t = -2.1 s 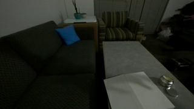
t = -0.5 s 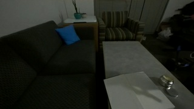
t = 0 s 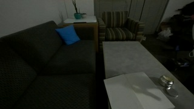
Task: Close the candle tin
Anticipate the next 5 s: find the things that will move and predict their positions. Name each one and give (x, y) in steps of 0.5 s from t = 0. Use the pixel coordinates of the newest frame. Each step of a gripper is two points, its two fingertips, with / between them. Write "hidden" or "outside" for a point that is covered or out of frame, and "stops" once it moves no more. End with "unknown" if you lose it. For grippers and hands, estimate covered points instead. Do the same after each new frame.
gripper: outside outside outside/(190, 102) outside/(189, 101) outside/(187, 100) (192, 100)/(180, 101) (184, 93)/(174, 95) (184, 92)/(174, 94) (182, 90)/(172, 92) (175, 87)/(165, 90) (176, 87)/(164, 89)

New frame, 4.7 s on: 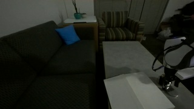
round silver tin lid: (172, 92) (172, 92) (174, 93) (174, 93) (174, 93) (175, 93) (175, 93) (175, 93) (176, 93) (175, 94) (177, 95)
gripper: (175, 86)/(165, 90) (177, 88)/(164, 90) (181, 90)/(167, 91) (179, 90)/(167, 91) (179, 90)/(168, 91) (179, 91)/(168, 92) (178, 91)/(167, 93) (178, 91)/(169, 93) (178, 91)/(170, 93) (177, 91)/(169, 94) (178, 92)/(170, 95)

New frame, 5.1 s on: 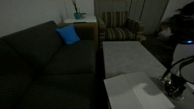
round silver tin lid: (177, 95) (180, 91) (180, 83) (177, 79) (175, 78) (174, 78) (172, 78) (170, 78) (167, 77) (166, 76) (166, 74)
gripper: (179, 93)/(170, 95) (181, 89)/(172, 92) (181, 80)/(172, 83) (177, 75)/(169, 78) (177, 75)/(168, 78) (176, 75)/(167, 78) (175, 75)/(167, 78) (170, 74)/(163, 77) (168, 74)/(162, 76) (169, 75)/(162, 76) (169, 72)/(162, 73)

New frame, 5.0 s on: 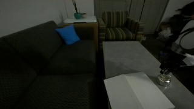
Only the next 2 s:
round silver tin lid: (166, 74) (166, 75) (165, 76) (164, 77) (163, 78)
gripper: (169, 72)/(162, 73) (169, 73)/(162, 75) (167, 75)/(161, 76) (168, 75)/(160, 77) (169, 74)/(159, 77)

